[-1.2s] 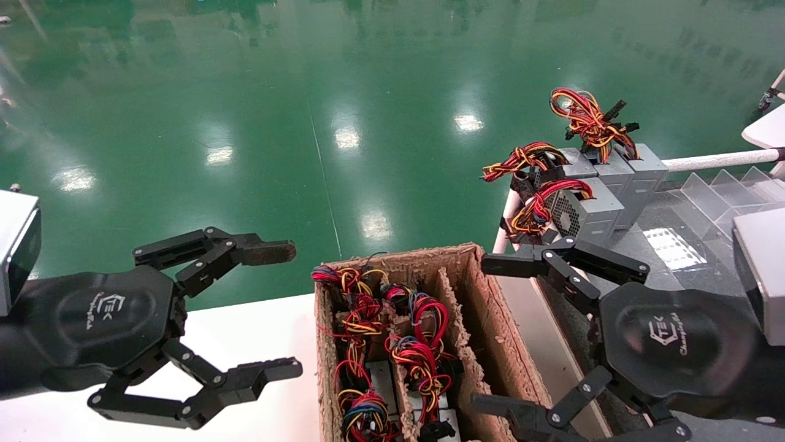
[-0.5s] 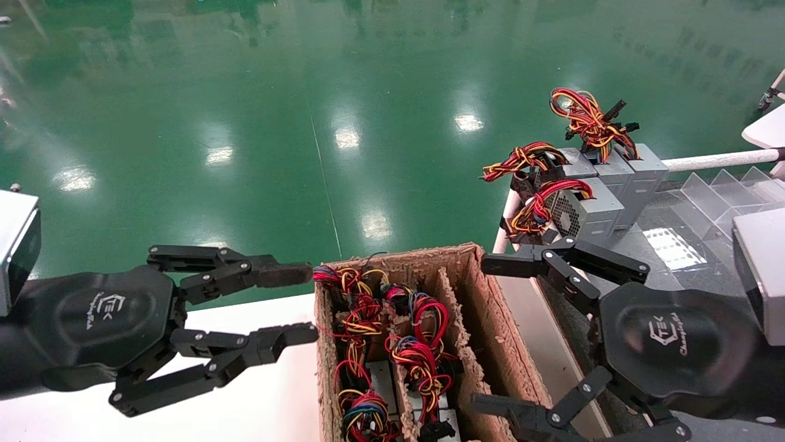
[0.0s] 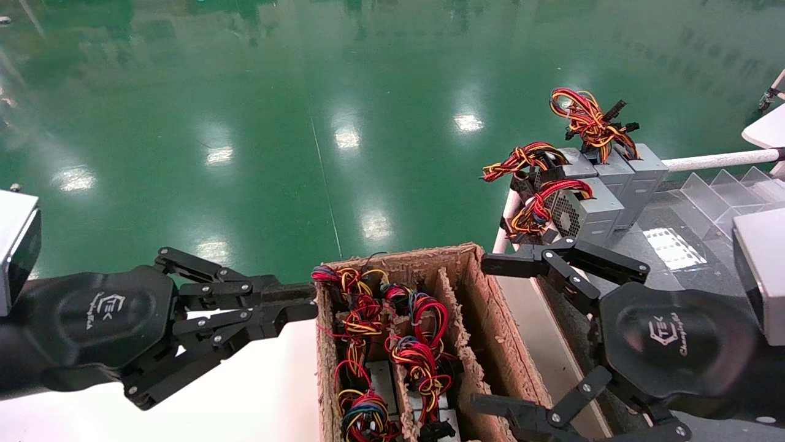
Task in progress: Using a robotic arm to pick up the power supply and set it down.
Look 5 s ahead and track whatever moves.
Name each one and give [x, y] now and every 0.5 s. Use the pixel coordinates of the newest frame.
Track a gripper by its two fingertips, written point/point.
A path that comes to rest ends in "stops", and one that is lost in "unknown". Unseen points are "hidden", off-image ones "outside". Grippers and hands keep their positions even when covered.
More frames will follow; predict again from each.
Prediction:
grey power supply with cables: [428, 405] [428, 405] [428, 405] [428, 405] [428, 405] [428, 405] [430, 404] [451, 384] [493, 309] [561, 250] [639, 220]
robot's left gripper: [303, 269]/[302, 244] [303, 260]/[303, 253] [303, 267]/[302, 246] [296, 292]/[295, 226] [283, 315]/[283, 210] [278, 322]/[278, 206] stops
robot's right gripper: [477, 405]/[481, 297] [477, 405]/[481, 297] [468, 389]/[476, 296] [427, 369]/[447, 311] [415, 386]/[432, 338] [414, 388]/[426, 355] [417, 373]/[421, 361] [440, 328]/[442, 323] [514, 219]/[517, 215] [598, 143]/[601, 139] [679, 117]/[684, 113]

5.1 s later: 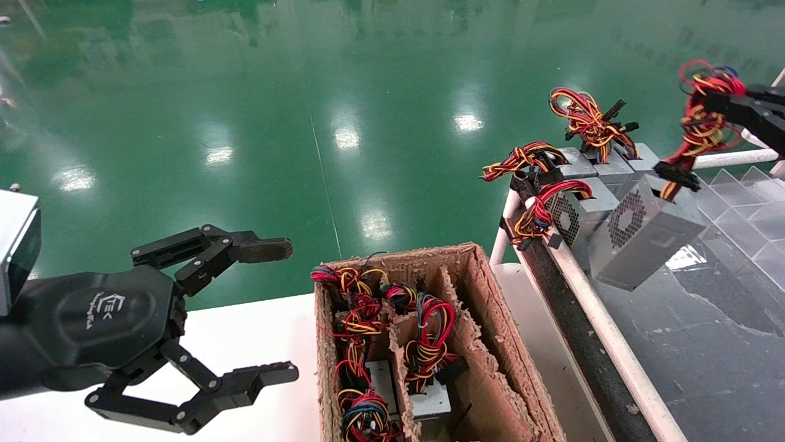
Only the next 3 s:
grey power supply with cables: [655, 214] [673, 221] [651, 211] [633, 205] [623, 207] stops
robot's right gripper: [692, 118]/[697, 114] [712, 130]/[717, 127] [686, 128]/[691, 125] [644, 121]/[648, 118] [631, 127]/[638, 122] [626, 116]/[647, 103] [589, 132]/[622, 106]

